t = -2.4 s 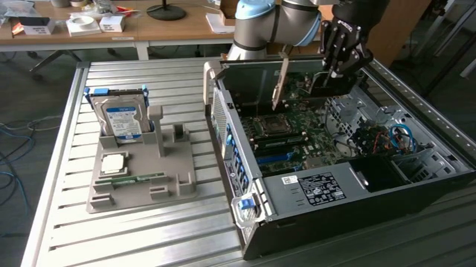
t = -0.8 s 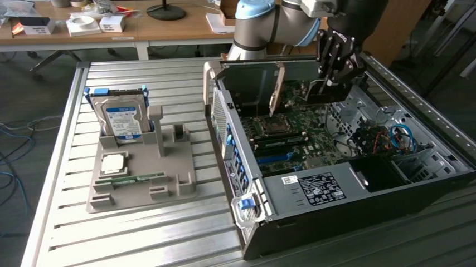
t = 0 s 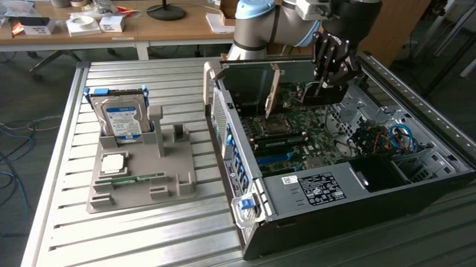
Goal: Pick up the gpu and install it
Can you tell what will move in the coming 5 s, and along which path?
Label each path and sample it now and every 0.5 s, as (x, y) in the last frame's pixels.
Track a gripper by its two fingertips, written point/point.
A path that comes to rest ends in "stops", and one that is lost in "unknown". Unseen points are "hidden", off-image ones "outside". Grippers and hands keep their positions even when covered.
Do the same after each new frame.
graphics card: (308, 93) (306, 96) (305, 98) (304, 100) (303, 102) (302, 104) (302, 107) (302, 110) (302, 112) (300, 113) (299, 115)
gripper: (318, 88)/(321, 93) (316, 90)/(319, 96) (314, 94)/(317, 99) (314, 94)/(317, 99) (312, 95)/(315, 101) (310, 99)/(314, 104) (310, 101)/(313, 107) (310, 104)/(314, 110) (312, 107)/(315, 112) stops

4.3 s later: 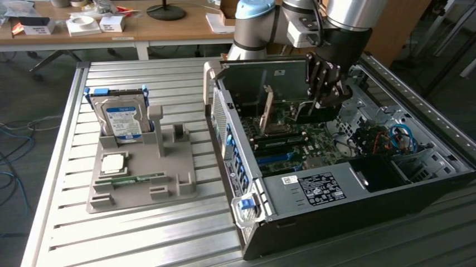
graphics card: (301, 113) (299, 115) (298, 116) (297, 117) (296, 120) (296, 122) (295, 124) (295, 125) (295, 127) stops
gripper: (311, 107)/(315, 113) (309, 108)/(313, 114) (308, 110)/(312, 116) (308, 110)/(311, 116) (307, 113)/(310, 119) (306, 117)/(309, 122) (305, 117)/(308, 123) (303, 118)/(306, 123) (304, 121)/(307, 126) stops

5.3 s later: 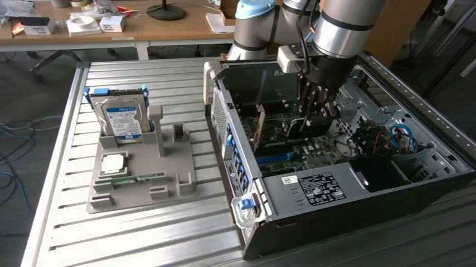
graphics card: (294, 130) (293, 131) (292, 131) (290, 133) (290, 134) (290, 134) (290, 135) (290, 136) stops
gripper: (303, 123)/(306, 129) (303, 124)/(306, 130) (302, 125)/(305, 131) (301, 127)/(304, 133) (300, 128)/(303, 133) (299, 128)/(302, 134) (300, 130)/(303, 136) stops

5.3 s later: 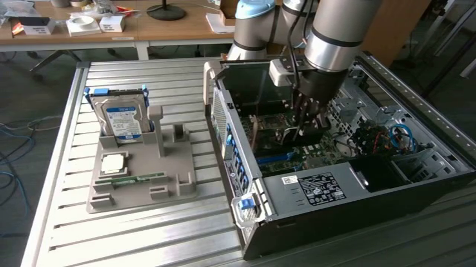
graphics card: (286, 138) (285, 139) (284, 140) (283, 141) (282, 142) (282, 142) (281, 143) (280, 143) stops
gripper: (297, 132)/(300, 138) (296, 133)/(299, 139) (294, 135)/(297, 141) (294, 136)/(297, 141) (293, 137)/(296, 143) (293, 138)/(296, 143) (292, 138)/(294, 144) stops

